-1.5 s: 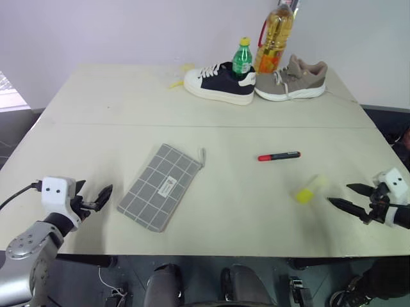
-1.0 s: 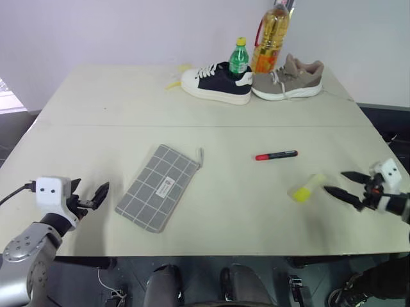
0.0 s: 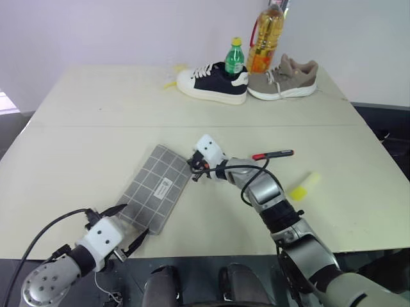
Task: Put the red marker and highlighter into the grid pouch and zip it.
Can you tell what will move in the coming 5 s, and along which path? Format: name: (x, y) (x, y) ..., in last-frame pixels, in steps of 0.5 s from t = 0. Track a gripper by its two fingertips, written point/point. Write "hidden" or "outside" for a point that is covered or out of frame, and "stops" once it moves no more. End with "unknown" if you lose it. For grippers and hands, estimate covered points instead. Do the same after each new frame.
gray grid zipper pouch: (156, 189) (155, 189) (154, 189) (153, 190) (152, 189) (158, 173) (170, 158) (182, 154) (195, 150) (208, 140) (216, 140)
left gripper: (127, 204)/(149, 229) (127, 212)/(146, 240) (126, 221)/(143, 250) (136, 201)/(147, 233) (154, 206)/(154, 229) (152, 194)/(152, 200) (156, 176)/(162, 179) (172, 172)/(178, 176) (188, 168)/(194, 172) (198, 155)/(203, 159) (201, 151)/(205, 154)
right gripper: (190, 168)/(188, 162) (187, 169)/(185, 164) (184, 170)/(183, 167) (181, 171)/(180, 168) (181, 171)/(179, 168) (192, 159)/(195, 150) (207, 147)/(216, 131) (208, 150)/(213, 140) (209, 152)/(211, 148) (208, 159)/(210, 156) (213, 165)/(217, 154)

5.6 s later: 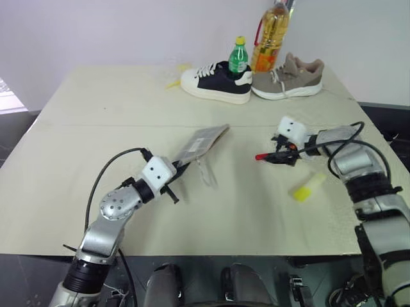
gray grid zipper pouch: (199, 146) (203, 148) (204, 145) (205, 146) (211, 148) (218, 151) (221, 152) (223, 153) stops
red and black marker: (275, 155) (281, 160) (264, 141) (253, 136) (241, 141) hidden hidden hidden hidden hidden hidden
yellow highlighter: (308, 187) (308, 187) (308, 187) (308, 187) (308, 187) (308, 187) (308, 187) (308, 187) (303, 184) (292, 179) (270, 171)
left gripper: (184, 159)/(190, 162) (185, 162)/(193, 165) (184, 158)/(192, 161) (185, 159)/(194, 162) (192, 161)/(200, 164) (198, 163)/(206, 167) (200, 165)/(208, 169) (202, 166)/(210, 170) stops
right gripper: (263, 159)/(271, 139) (270, 160)/(275, 153) (255, 141)/(257, 137) (244, 137)/(245, 134) (234, 141)/(236, 137) (245, 153)/(245, 144) (272, 168)/(268, 151) (298, 184)/(291, 157) (303, 192)/(295, 171) (288, 187)/(285, 175) (265, 178)/(263, 167)

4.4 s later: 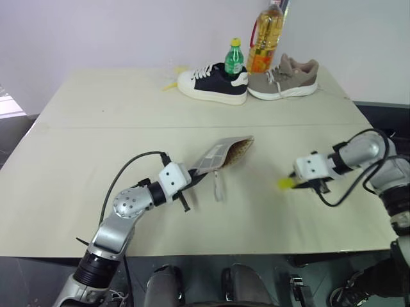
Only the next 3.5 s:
gray grid zipper pouch: (222, 154) (223, 154) (225, 155) (224, 155) (214, 147) (211, 143) (213, 146) (217, 151)
yellow highlighter: (295, 180) (273, 172) (250, 164) (231, 158) hidden hidden hidden hidden
left gripper: (201, 168)/(208, 173) (203, 166)/(210, 171) (205, 165)/(212, 169) (206, 163)/(214, 166) (195, 149)/(201, 151) (194, 142)/(199, 143) (195, 145)/(201, 147) (195, 152)/(202, 154)
right gripper: (291, 188)/(288, 177) (268, 179)/(266, 168) (245, 171)/(244, 160) (225, 164)/(224, 150) (236, 139)/(242, 114) (212, 153)/(221, 138) (230, 140)/(234, 135) (263, 121)/(266, 117)

